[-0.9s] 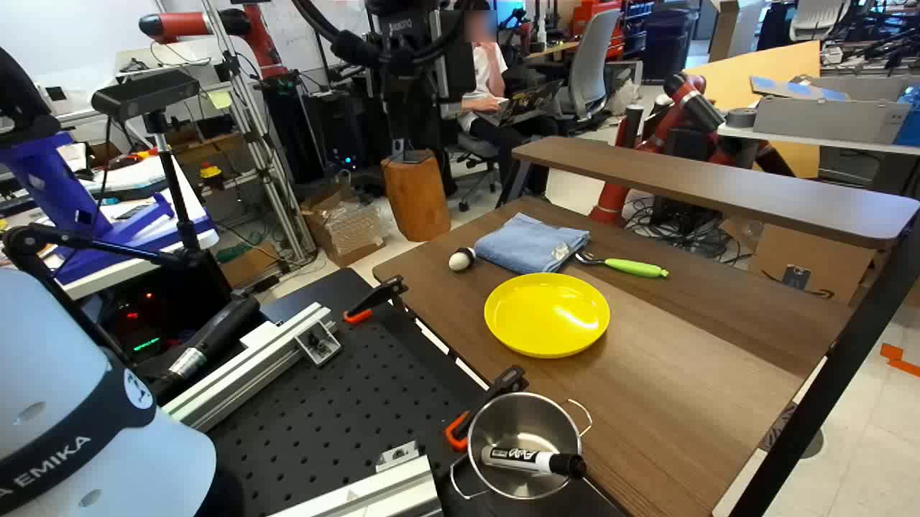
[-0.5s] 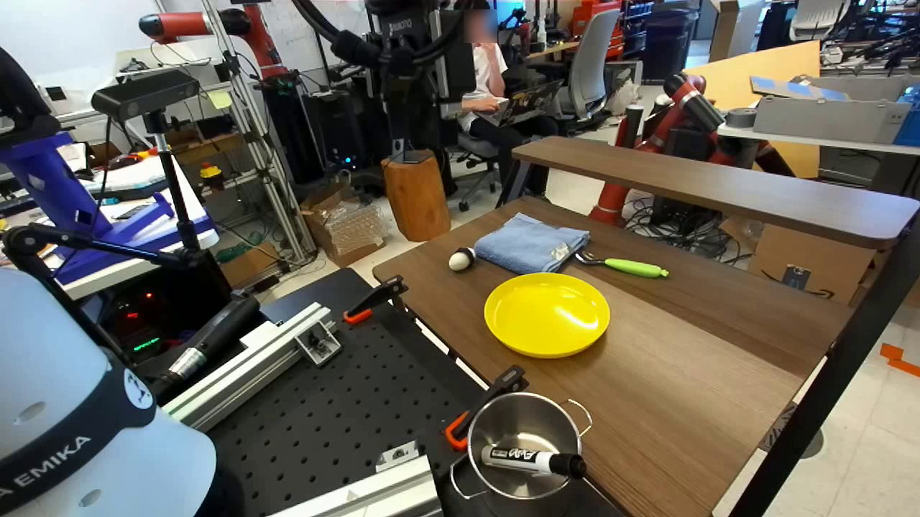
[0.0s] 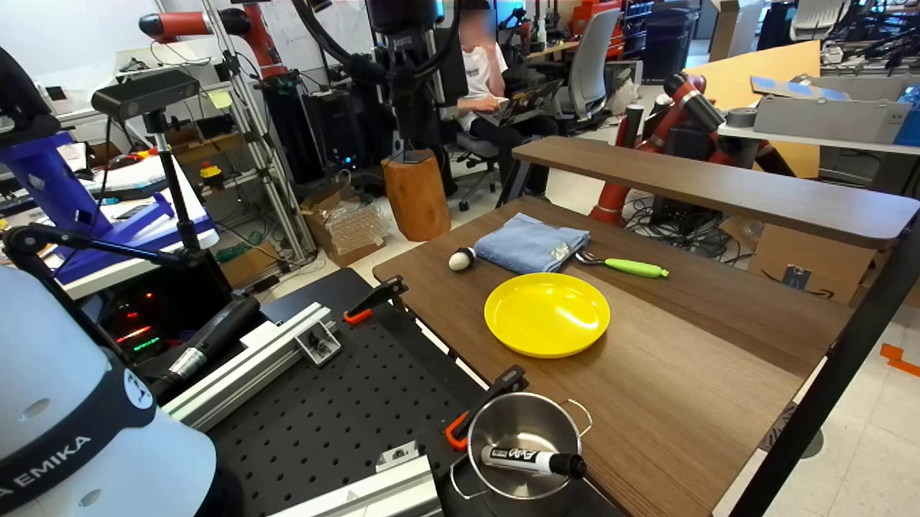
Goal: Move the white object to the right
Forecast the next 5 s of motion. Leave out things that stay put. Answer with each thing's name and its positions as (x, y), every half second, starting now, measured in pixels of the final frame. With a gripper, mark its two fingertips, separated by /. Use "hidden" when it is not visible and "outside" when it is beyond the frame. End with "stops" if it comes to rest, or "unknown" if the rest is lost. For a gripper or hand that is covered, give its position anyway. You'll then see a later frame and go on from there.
white and dark brown toy mushroom: (461, 258) (461, 258) (461, 258) (461, 258) (461, 258) (461, 257) (463, 253) (474, 235) (507, 218) (577, 229) (646, 242)
gripper: (449, 142)/(412, 138) (473, 166)/(441, 158) (482, 200)/(452, 189) (476, 225)/(446, 214) (475, 254)/(446, 243) (471, 263)/(455, 258) (469, 257)/(463, 256) (472, 243)/(465, 242) (511, 221)/(502, 221) (586, 236)/(574, 235) (658, 246)/(644, 243)

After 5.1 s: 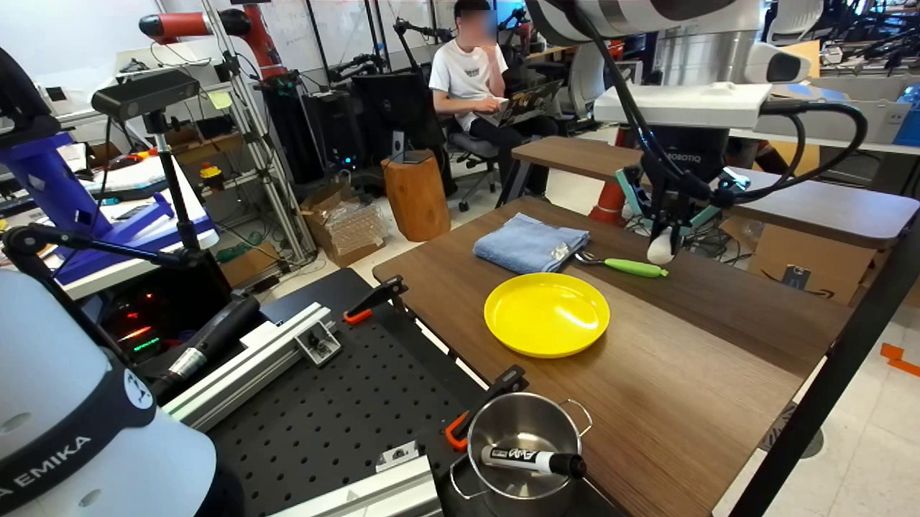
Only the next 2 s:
white and dark brown toy mushroom: (664, 246) (697, 285) (712, 322) stops
gripper: (674, 252)/(660, 249) (705, 293)/(691, 289) (720, 329)/(706, 324) (747, 330)/(695, 312) (776, 309)/(697, 285)

